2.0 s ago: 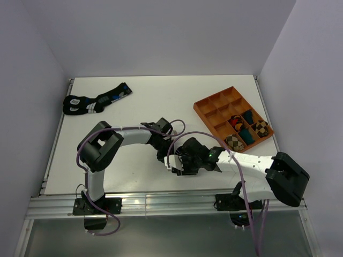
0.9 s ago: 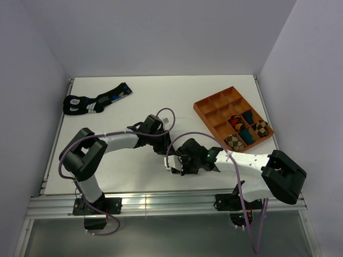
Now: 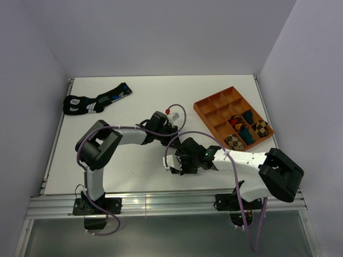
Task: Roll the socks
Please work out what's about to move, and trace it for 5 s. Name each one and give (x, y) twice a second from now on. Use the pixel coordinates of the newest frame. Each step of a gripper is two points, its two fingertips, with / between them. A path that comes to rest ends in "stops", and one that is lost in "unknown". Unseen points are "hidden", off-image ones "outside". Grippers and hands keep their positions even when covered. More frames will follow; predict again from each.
robot's left gripper: (179, 147)/(181, 147) (176, 145)/(176, 145) (162, 141)/(162, 141) (156, 144)/(156, 144) (155, 157)/(155, 157) (164, 156)/(167, 157) (168, 161)/(172, 163) (168, 161)/(171, 163) (173, 161)/(173, 161) stops
robot's right gripper: (183, 171)/(182, 171) (185, 169)/(184, 168) (178, 164)/(178, 163) (176, 166)/(176, 166) (175, 166)/(175, 166) (175, 166)/(175, 166) (175, 166)/(175, 166) (175, 166)/(175, 166) (176, 166)/(177, 164) (180, 156)/(183, 152) (192, 150)/(195, 144)

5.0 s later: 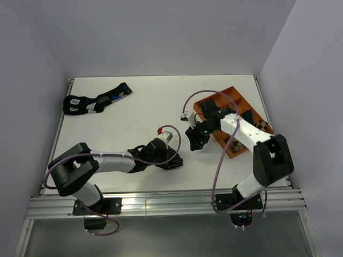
black sock with white stripes: (171, 160) (173, 160) (173, 163) (172, 164) (171, 166) (171, 167) (173, 168) stops
robot's left gripper: (172, 162)/(172, 162) (174, 165)/(174, 165) (175, 168)/(175, 168) (174, 170)/(174, 170) (173, 170)/(173, 170) (167, 169)/(169, 168) (161, 163)/(164, 163) (162, 168)/(165, 169) (168, 166)/(171, 168) (172, 169)/(174, 171) (175, 173)/(175, 173)
robot's right gripper: (191, 150)/(194, 144) (193, 154)/(194, 144) (186, 172)/(184, 162) (181, 177)/(179, 169) (177, 174)/(176, 171) (178, 172)/(178, 171) (179, 175)/(178, 174) stops

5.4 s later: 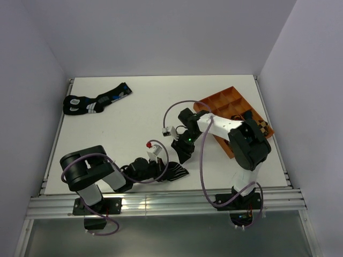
robot's left gripper: (175, 174)/(175, 174) (173, 176)/(173, 176) (178, 178)/(178, 178) (177, 178)/(177, 178) (176, 177)/(176, 177) (173, 177)/(174, 176) (162, 171)/(164, 171) (159, 161)/(162, 162) (159, 168)/(163, 170) (165, 167)/(169, 169) (171, 168)/(174, 170)
robot's right gripper: (181, 163)/(182, 159) (190, 164)/(190, 158) (193, 174)/(192, 166) (188, 184)/(185, 177) (185, 184)/(183, 177) (181, 180)/(180, 178) (182, 176)/(181, 174) stops

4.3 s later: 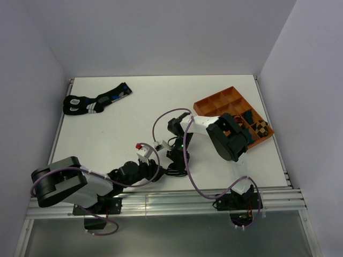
black sock with white stripes: (176, 170) (176, 170) (177, 170) (179, 170) (181, 172) (181, 174) (180, 175) (180, 175) (179, 175) (178, 175) hidden
robot's left gripper: (163, 167)/(167, 169) (170, 168)/(174, 171) (175, 168)/(175, 168) (175, 169)/(175, 170) (178, 171)/(179, 171) (177, 174)/(178, 173) (179, 175)/(179, 175) (179, 175)/(180, 175) (179, 175)/(179, 174) (178, 174)/(179, 174) (175, 172)/(176, 171)
robot's right gripper: (180, 173)/(180, 173) (180, 173)/(180, 173) (181, 173)/(181, 172) (182, 163)/(183, 158) (192, 161)/(193, 154) (194, 173)/(194, 165) (191, 182)/(189, 173) (187, 185)/(184, 176) (185, 184)/(182, 175) (182, 180)/(181, 174) (180, 177)/(179, 173)

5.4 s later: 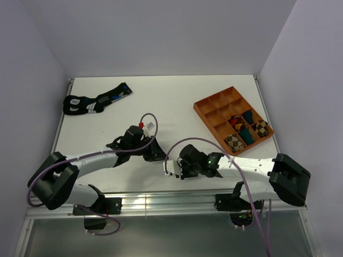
robot's left gripper: (167, 158)/(168, 158) (149, 149)/(151, 148) (138, 147)/(140, 147) (133, 140)/(135, 140) (133, 141)/(135, 141) (133, 141)/(135, 141) stops
robot's right gripper: (184, 172)/(183, 169) (190, 146)/(191, 143) (214, 116)/(216, 114) (223, 119)/(226, 117) (226, 128)/(228, 126) (222, 132)/(224, 130) (222, 135)/(224, 134) (222, 135)/(224, 134) (221, 135)/(226, 133) (220, 133)/(228, 130) (220, 124)/(228, 120)

